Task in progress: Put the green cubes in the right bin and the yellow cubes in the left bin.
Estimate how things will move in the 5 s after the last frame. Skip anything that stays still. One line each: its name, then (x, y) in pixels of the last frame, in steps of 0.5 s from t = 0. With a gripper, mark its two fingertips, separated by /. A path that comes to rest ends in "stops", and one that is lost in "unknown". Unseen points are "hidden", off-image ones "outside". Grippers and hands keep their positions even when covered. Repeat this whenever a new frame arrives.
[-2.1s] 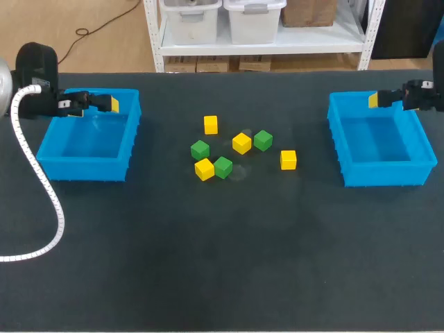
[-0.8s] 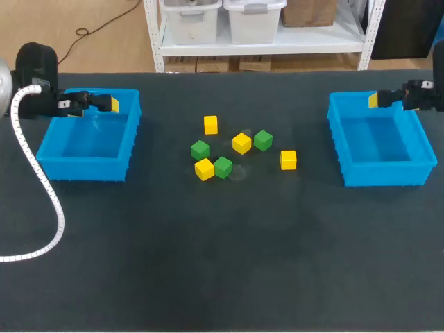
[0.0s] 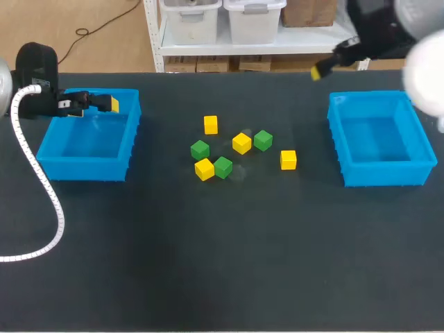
green cube: (263, 140) (263, 140) (263, 140) (263, 140) (263, 140) (263, 140) (269, 137) (274, 128) (307, 121) (361, 117) (375, 134)
robot's right gripper: (314, 76)/(343, 64) (267, 91)/(292, 77) (254, 114)/(279, 98) (257, 133)/(282, 114) (258, 144)/(283, 124) (257, 143)/(283, 124) (260, 139)/(280, 125) (266, 129)/(276, 123) (277, 81)/(289, 74) (362, 79)/(377, 76) (372, 123)/(387, 122)

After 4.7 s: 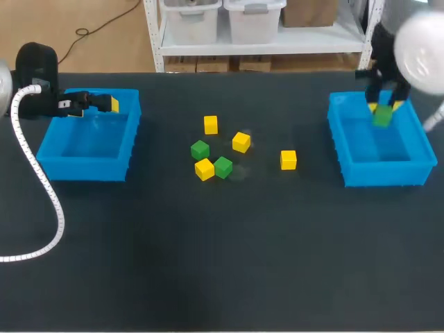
green cube: (383, 116) (370, 145) (354, 145) (350, 143) (350, 143) hidden hidden hidden hidden (350, 143) (350, 143)
green cube: (200, 151) (200, 151) (200, 151) (200, 151) (200, 151) (200, 151) (200, 151) (201, 151) (201, 150) hidden (314, 75)
robot's right gripper: (375, 109)/(390, 108) (368, 122)/(385, 121) (307, 90)/(346, 77) (216, 106)/(248, 83) (187, 126)/(217, 105) (185, 151)/(215, 129) (188, 160)/(217, 138) (189, 163)/(217, 143) (196, 155)/(206, 148) (205, 96)/(217, 89) (290, 68)/(304, 65)

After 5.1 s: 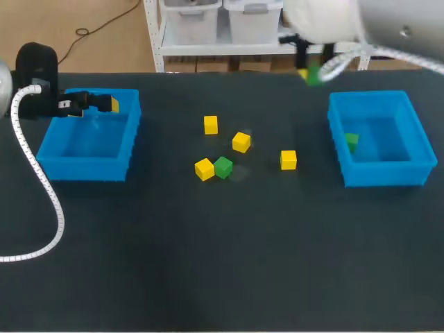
green cube: (314, 75) (365, 112) (375, 147) (385, 154) (386, 155) (386, 155) hidden hidden hidden hidden hidden
robot's right gripper: (307, 76)/(322, 74) (358, 114)/(373, 112) (355, 111)/(382, 109) (296, 67)/(337, 50) (230, 84)/(260, 53) (232, 117)/(242, 77) (240, 139)/(228, 99) (235, 155)/(204, 124) (233, 155)/(201, 130) (231, 162)/(202, 136) (232, 171)/(207, 144)

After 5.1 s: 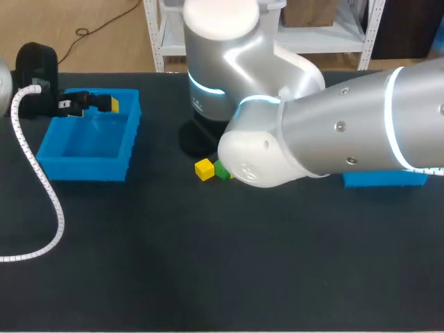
green cube: (223, 169) (223, 168) (218, 162) (218, 132) (232, 87) (295, 64) (347, 81) (361, 103) (358, 138) (356, 154) (356, 154)
robot's right gripper: (233, 173)/(207, 146) (234, 176)/(210, 149) (228, 169)/(213, 149) (213, 140)/(208, 129) (239, 89)/(239, 76) (303, 70)/(310, 58) (353, 94)/(364, 88) (363, 115)/(375, 114) (342, 106)/(374, 100) (351, 100)/(388, 101) (350, 102)/(388, 104)

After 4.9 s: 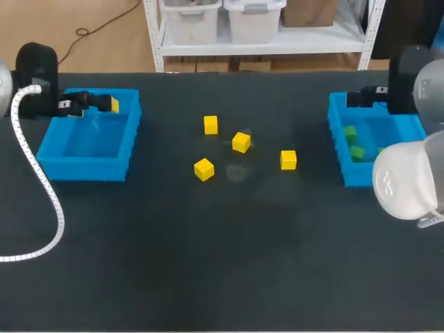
yellow cube: (204, 169) (204, 169) (204, 169) (204, 169) (204, 169) (204, 169) (203, 169) (176, 142) (135, 109) (110, 133) (85, 156)
robot's left gripper: (82, 113)/(115, 109) (95, 94)/(126, 101) (139, 114)/(169, 127) (171, 138)/(199, 156) (181, 151)/(208, 171) (184, 158)/(210, 180) (190, 158)/(211, 179) (190, 155)/(199, 163) (113, 99)/(125, 105) (63, 120)/(89, 126) (108, 96)/(146, 110)

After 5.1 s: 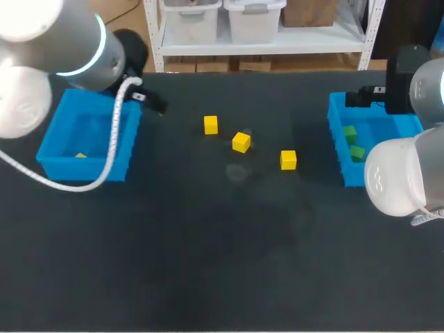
yellow cube: (211, 125) (211, 125) (211, 125) (211, 125) (212, 126) (192, 96) (117, 96) (85, 129) (85, 153) stops
robot's left gripper: (122, 97)/(159, 110) (165, 113)/(199, 124) (188, 119)/(223, 128) (193, 124)/(227, 133) (205, 129)/(216, 132) (189, 96)/(201, 101) (94, 91)/(109, 93) (70, 111)/(96, 116) (127, 81)/(166, 97) (195, 113)/(225, 137) (212, 130)/(242, 152)

